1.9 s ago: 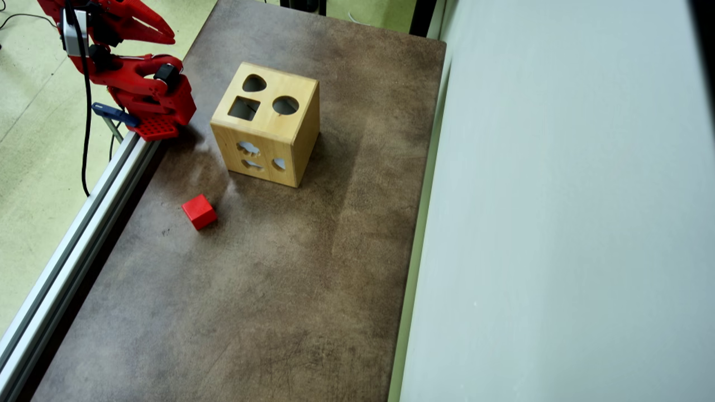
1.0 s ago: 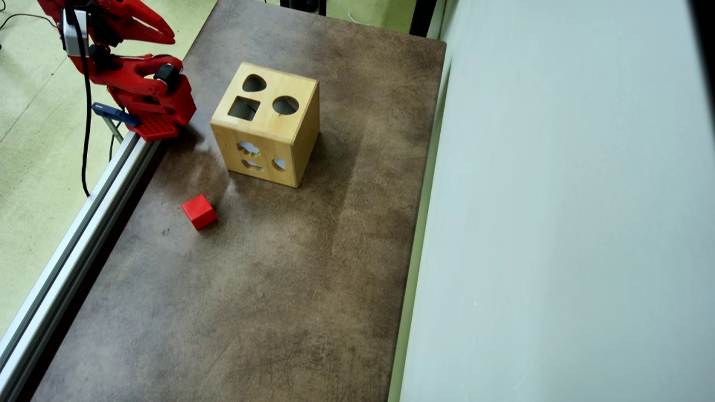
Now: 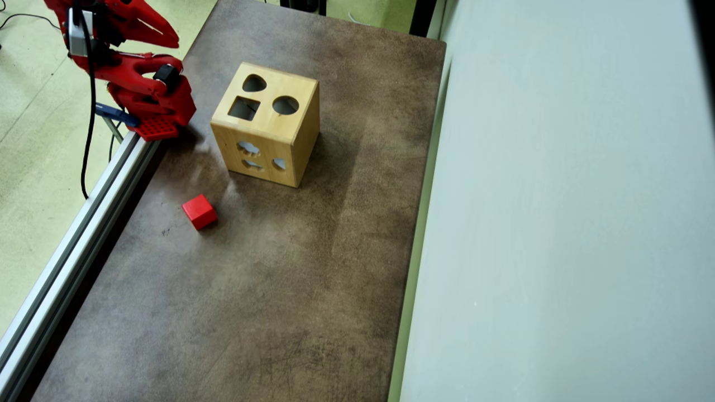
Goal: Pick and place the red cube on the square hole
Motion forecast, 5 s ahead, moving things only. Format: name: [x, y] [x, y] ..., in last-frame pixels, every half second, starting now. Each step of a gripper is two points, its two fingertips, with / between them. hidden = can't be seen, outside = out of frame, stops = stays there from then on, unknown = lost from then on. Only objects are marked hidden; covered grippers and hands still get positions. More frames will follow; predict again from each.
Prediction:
gripper: [186, 47]/[186, 49] [189, 85]/[189, 86] [172, 142]/[170, 141] [180, 157]/[177, 157] [181, 159]/[179, 160] [184, 170]/[135, 179] [185, 174]/[137, 188] [189, 194]/[150, 209] [191, 206]/[156, 223] [191, 214]/[156, 230] [181, 224]/[144, 238]

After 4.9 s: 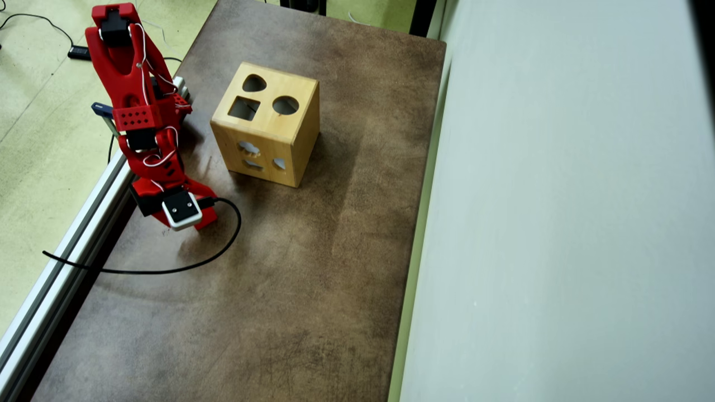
red cube: [200, 212] [197, 214] [193, 216] [186, 210] [175, 200] [204, 149] [243, 88] [249, 80] [247, 90] [237, 105] [237, 103]
gripper: [182, 221]/[145, 234] [181, 225]/[144, 238] [184, 219]/[159, 229] [184, 219]/[167, 226] [172, 211]/[153, 216] [194, 138]/[175, 145] [245, 86]/[235, 99] [248, 85]/[239, 98] [247, 94]/[237, 107] [237, 109]/[226, 120] [237, 108]/[226, 120]

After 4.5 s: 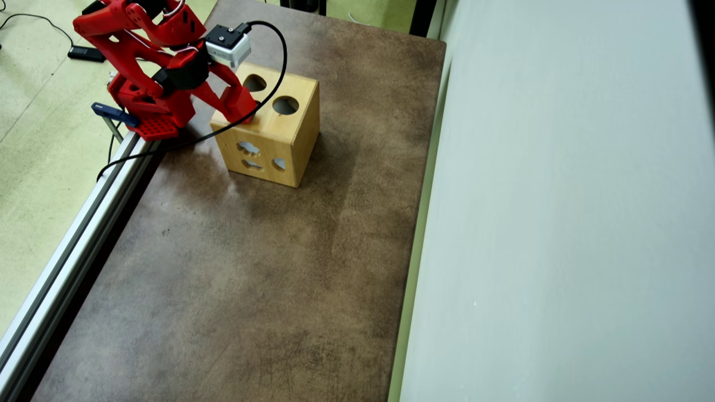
gripper: [237, 109]/[226, 120] [237, 108]/[226, 120] [234, 102]/[224, 114] [232, 102]/[222, 114] [232, 102]/[222, 114] [228, 105]/[204, 131] [229, 103]/[199, 132] [238, 100]/[210, 130] [249, 92]/[221, 122] [242, 61]/[221, 99] [241, 74]/[220, 109]

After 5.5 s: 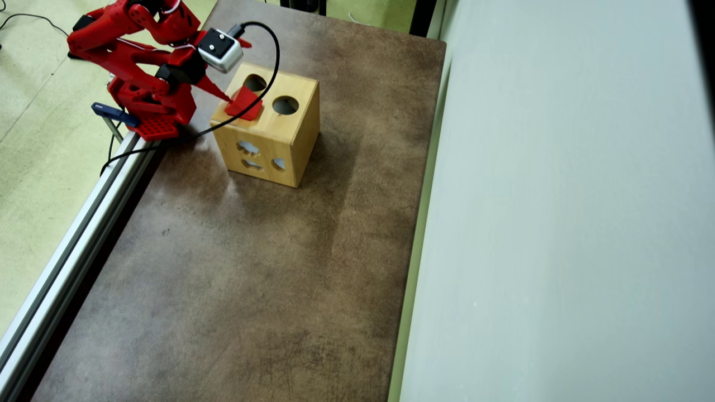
gripper: [237, 91]/[209, 122] [241, 102]/[214, 132] [228, 93]/[199, 123] [166, 5]/[157, 57] [159, 1]/[156, 54] stops

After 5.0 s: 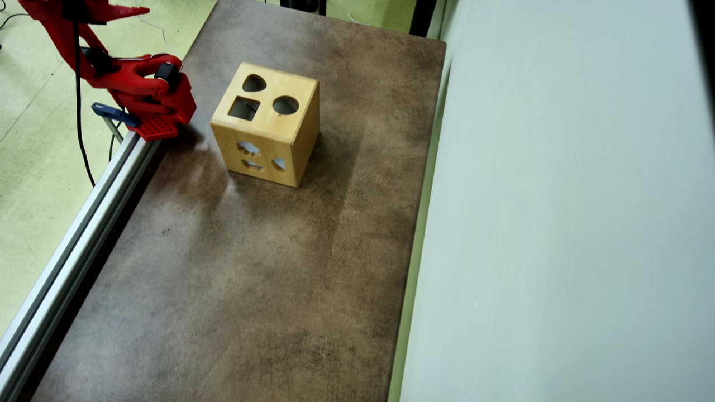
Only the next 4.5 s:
gripper: [159, 1]/[158, 54] [157, 3]/[172, 37] [157, 3]/[173, 37] [158, 2]/[169, 25] outside outside [158, 13]/[159, 14] stops

